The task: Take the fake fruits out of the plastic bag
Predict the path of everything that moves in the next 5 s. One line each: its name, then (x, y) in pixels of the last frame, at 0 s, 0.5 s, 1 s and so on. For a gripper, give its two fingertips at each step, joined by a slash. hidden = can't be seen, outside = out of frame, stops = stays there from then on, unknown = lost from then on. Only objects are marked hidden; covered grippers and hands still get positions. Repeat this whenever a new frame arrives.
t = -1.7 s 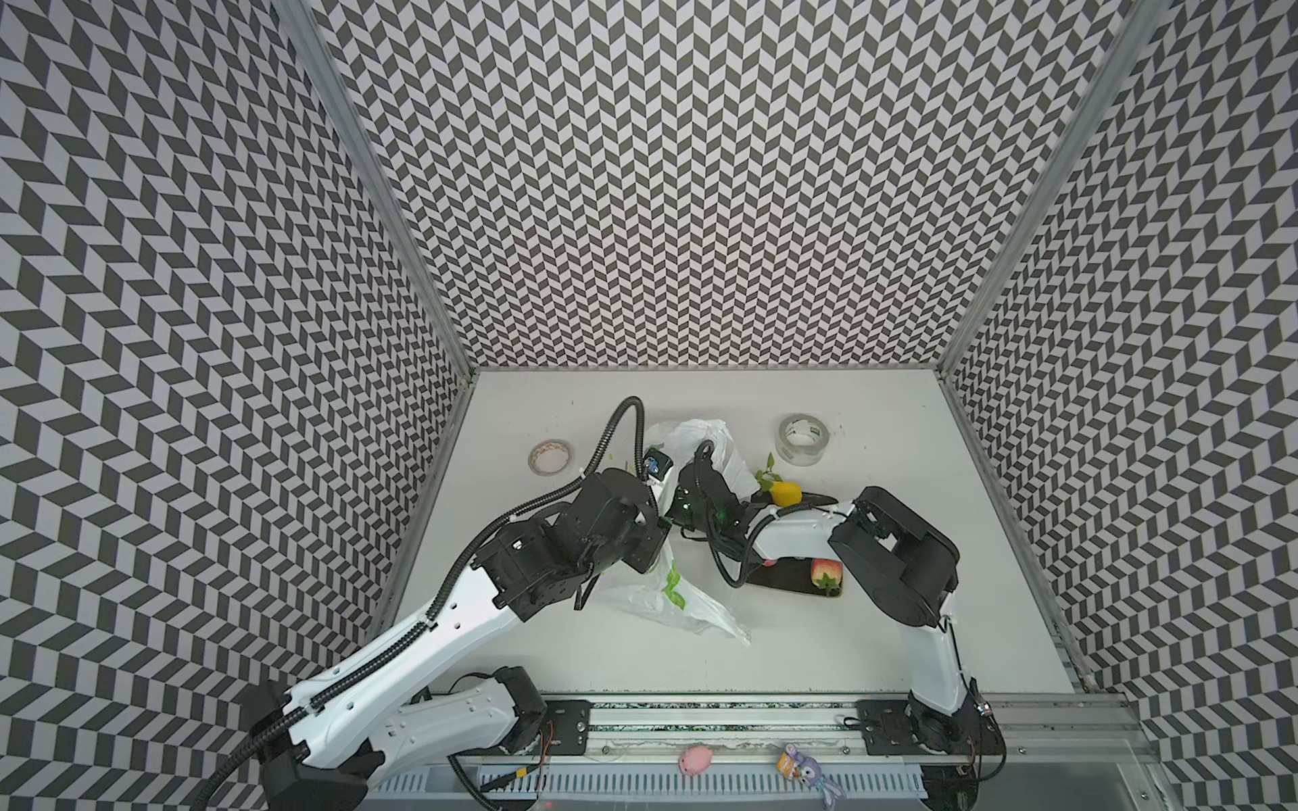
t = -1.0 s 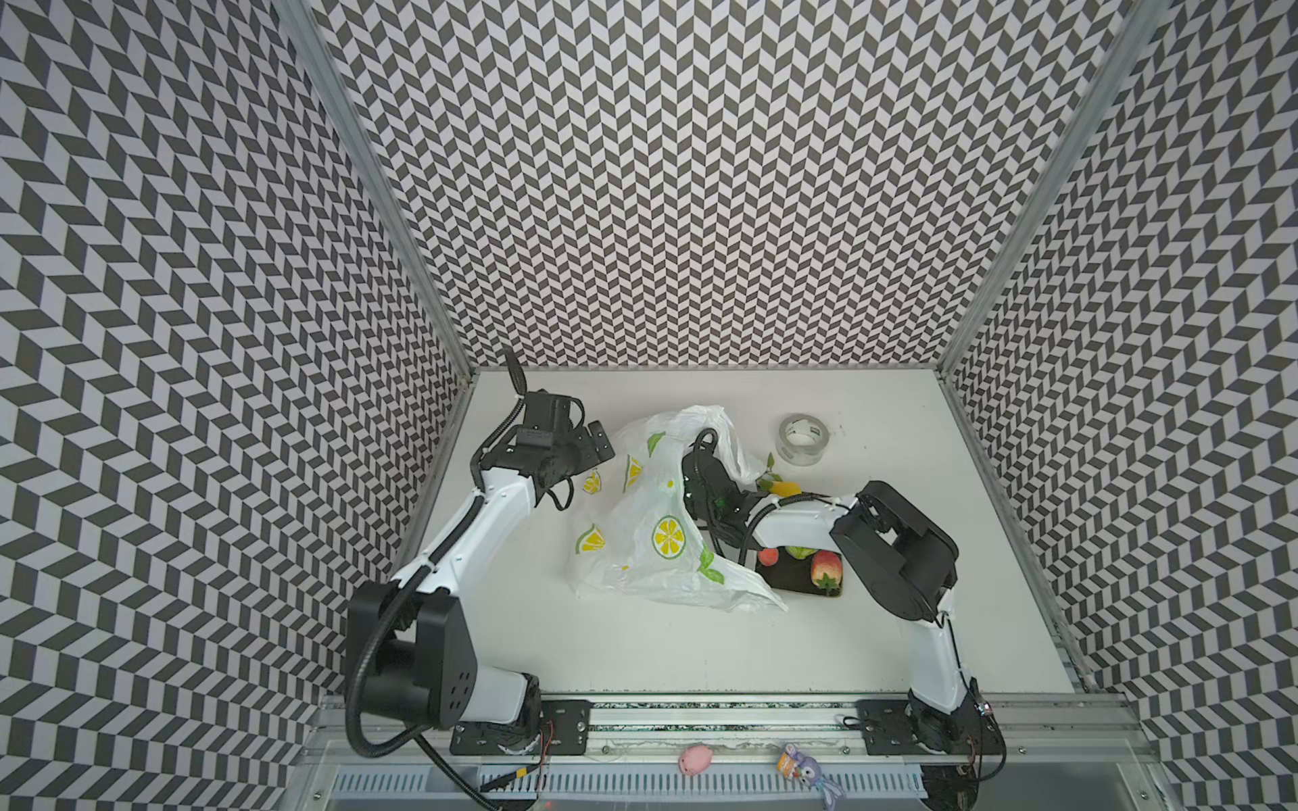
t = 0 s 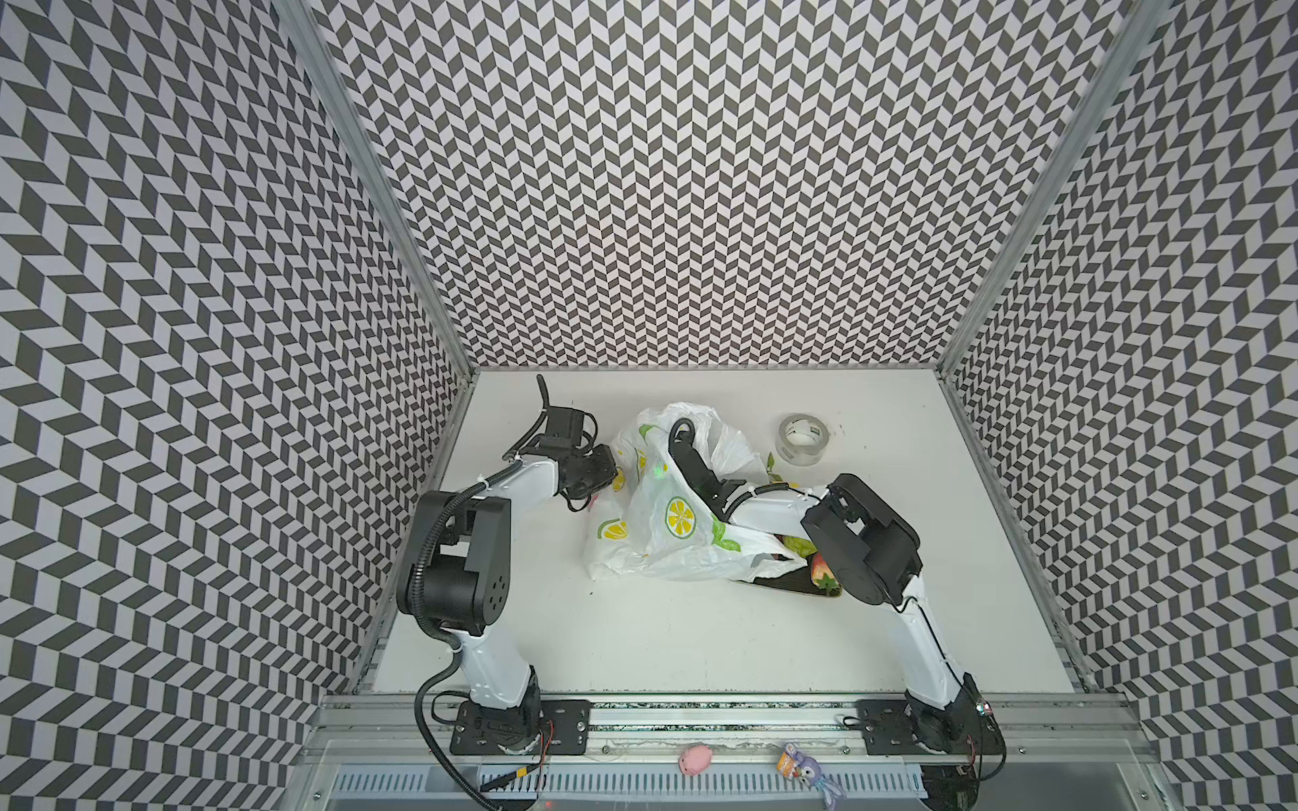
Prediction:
white plastic bag with lemon print: (679, 499) (669, 498) (659, 497) (656, 501) (653, 501) (646, 501) (639, 501) (635, 501) (643, 502) stops
left gripper: (617, 472)/(614, 481) (611, 465)/(610, 474) (606, 458)/(606, 467) (602, 458)/(602, 466) (598, 457)/(598, 465) (596, 452)/(596, 460) (596, 441)/(596, 450) (605, 425)/(603, 441) (668, 466)/(663, 490) (709, 522)/(698, 545) (689, 527)/(680, 544)
right gripper: (653, 442)/(645, 458) (658, 451)/(651, 466) (663, 459)/(657, 474) (690, 477)/(686, 497) (710, 498)/(720, 522) (719, 510)/(738, 526) (710, 519)/(738, 501) (705, 523)/(738, 489) (706, 527)/(739, 491) (714, 534)/(740, 491) (707, 544)/(733, 512)

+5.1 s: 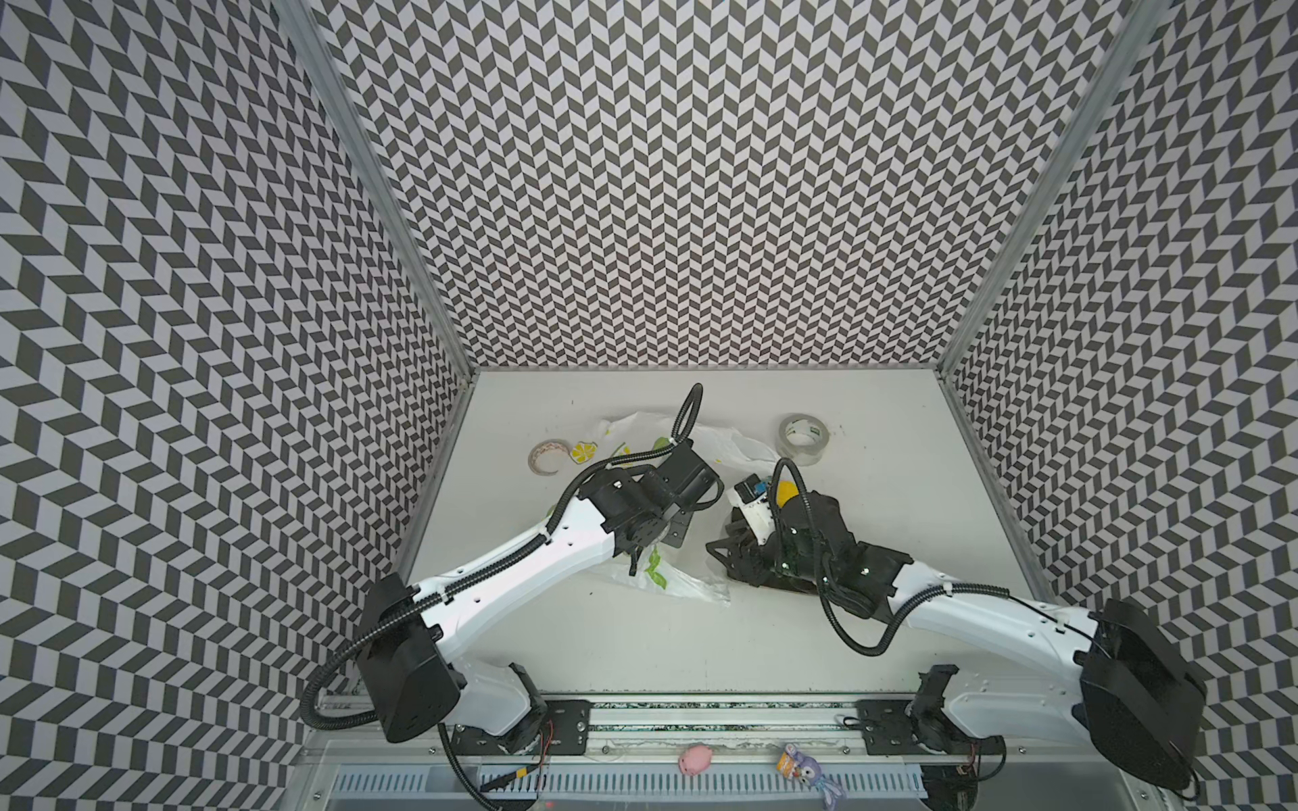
red fake strawberry: hidden hidden hidden (665, 515) hidden hidden (671, 510) (699, 521) (744, 529) (798, 523) (763, 542)
left gripper: (685, 527)/(677, 543) (675, 519)/(671, 527) (665, 522)/(662, 529) (658, 526)/(656, 533) (657, 527)/(655, 533) (657, 524)/(655, 530) (652, 521)/(651, 527) (648, 533)/(646, 539) stops
right gripper: (706, 545)/(732, 515) (692, 521)/(706, 541) (670, 518)/(683, 542) (661, 512)/(673, 538) (648, 503)/(657, 528) (643, 499)/(651, 522) (669, 500)/(663, 524) (701, 510)/(682, 531) (745, 516)/(725, 538) (794, 511)/(789, 535) (762, 530)/(751, 553)

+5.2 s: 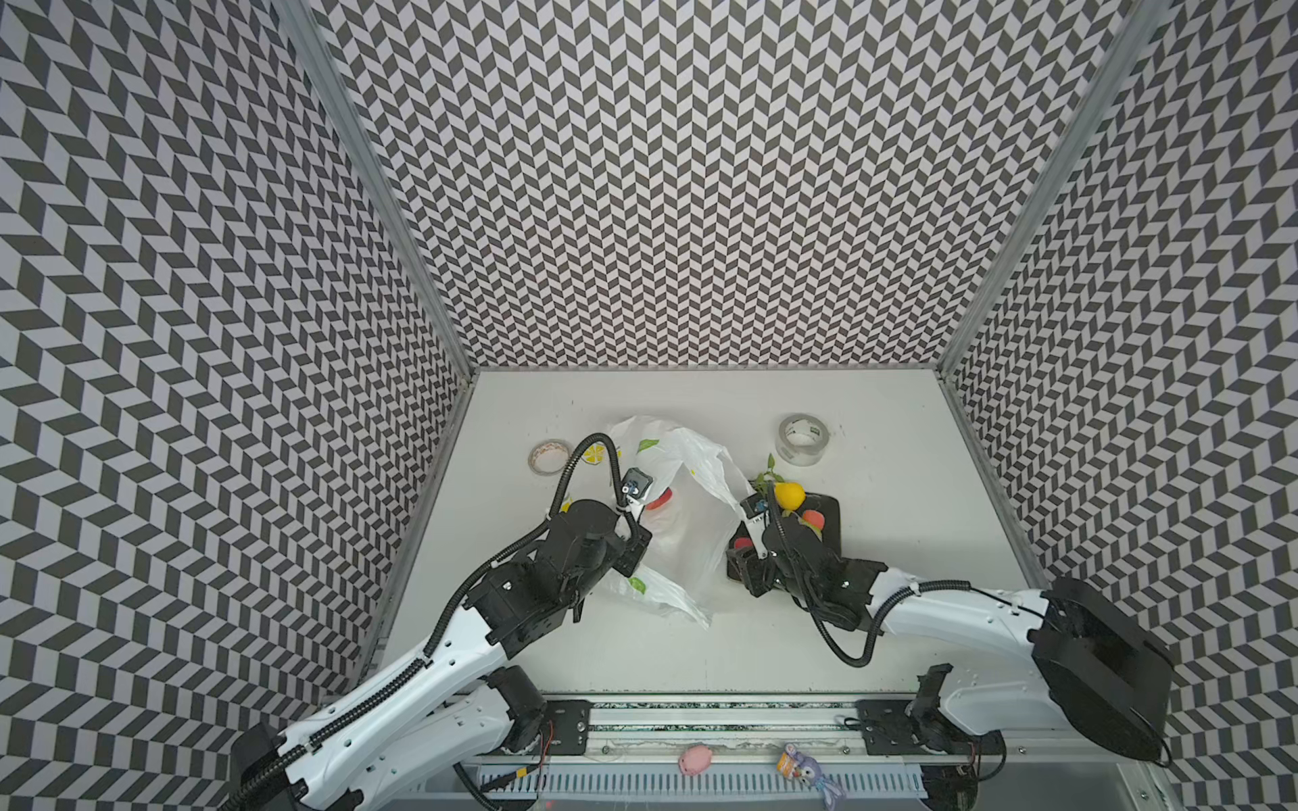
left gripper: (643, 533)/(641, 539) (639, 529)/(636, 535) (637, 529)/(635, 535) (637, 527)/(635, 533) (636, 526)/(634, 532) (636, 528)/(634, 534) (636, 528)/(634, 534) (635, 530)/(633, 536) (624, 498)/(638, 521) (603, 454)/(628, 490) (591, 428)/(596, 450)
right gripper: (744, 539)/(730, 562) (747, 540)/(731, 562) (752, 543)/(736, 566) (782, 530)/(756, 551) (772, 510)/(748, 529) (723, 503)/(706, 522) (679, 513)/(676, 535) (649, 517)/(660, 539) (644, 509)/(650, 533) (648, 499)/(647, 525) (661, 489)/(654, 515)

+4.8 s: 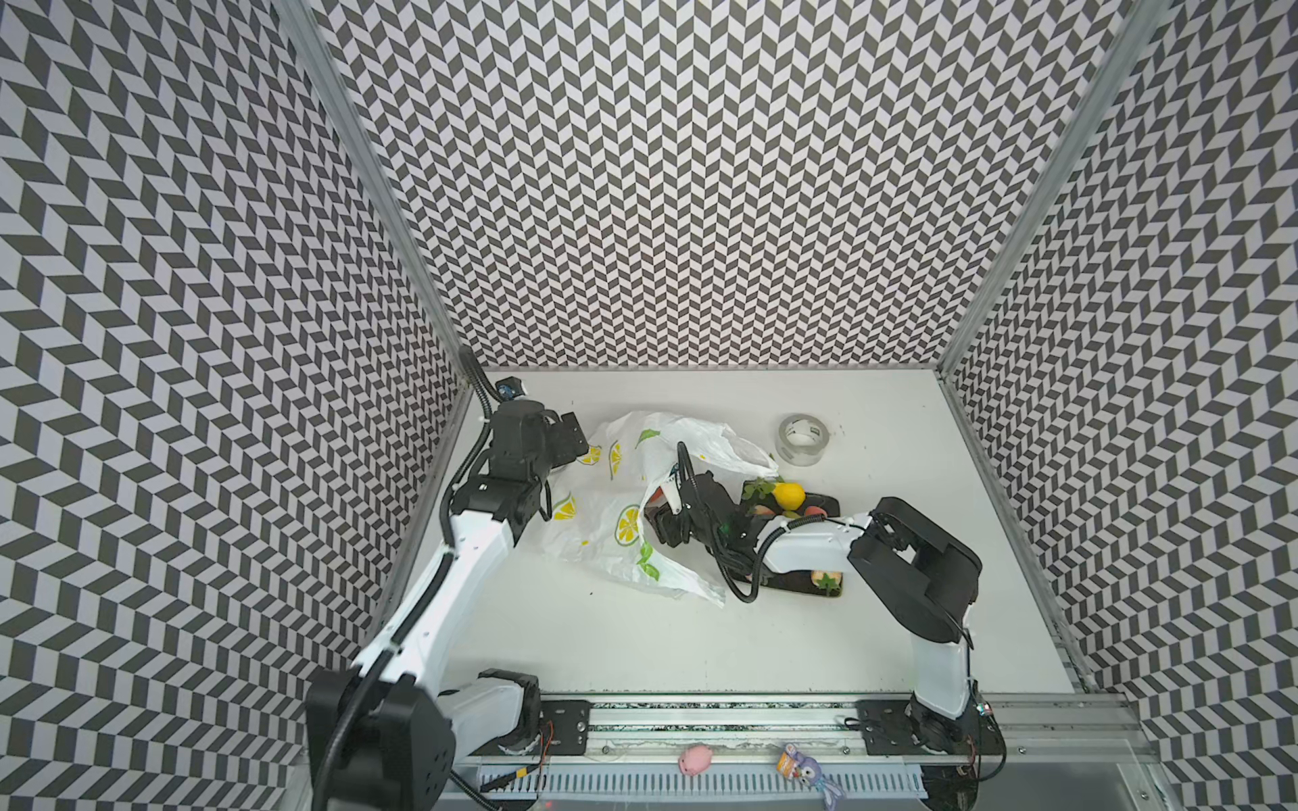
white plastic bag with lemon print: (639, 501) (651, 503) (663, 497) (661, 491) (668, 487) (668, 486) (661, 480) (660, 479) (660, 477) stops
left gripper: (574, 422)/(582, 446) (617, 438)/(617, 456) (635, 458)/(633, 472) (644, 461)/(642, 469) (647, 464)/(645, 472) (647, 464)/(645, 472) (637, 460)/(635, 468) (634, 462)/(632, 470) (631, 463)/(629, 471) (630, 460)/(628, 468) (632, 437)/(630, 445)
right gripper: (657, 489)/(649, 513) (667, 489)/(661, 517) (663, 468)/(659, 497) (655, 460)/(653, 487) (655, 450)/(651, 474) (662, 450)/(658, 472) (686, 450)/(682, 472) (731, 449)/(725, 471) (775, 449)/(767, 469) (798, 483)/(790, 505) (796, 545)/(782, 564)

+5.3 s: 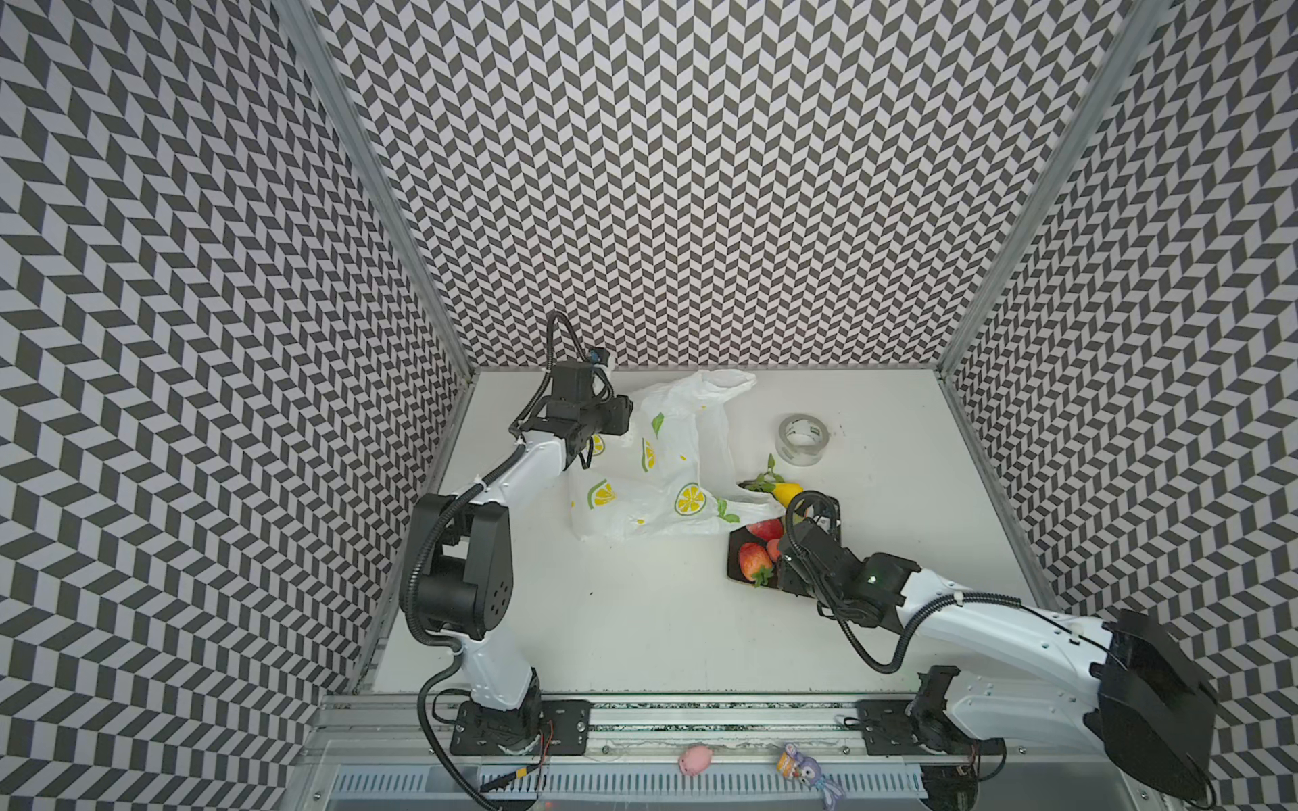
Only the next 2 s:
left gripper: (633, 412)/(631, 420) (627, 381)/(623, 410) (563, 404)/(575, 439) (514, 461)/(542, 473) (506, 487)/(548, 484)
right gripper: (801, 560)/(779, 572) (809, 562)/(777, 572) (832, 502)/(814, 533) (866, 481)/(883, 499) (874, 475)/(916, 474)

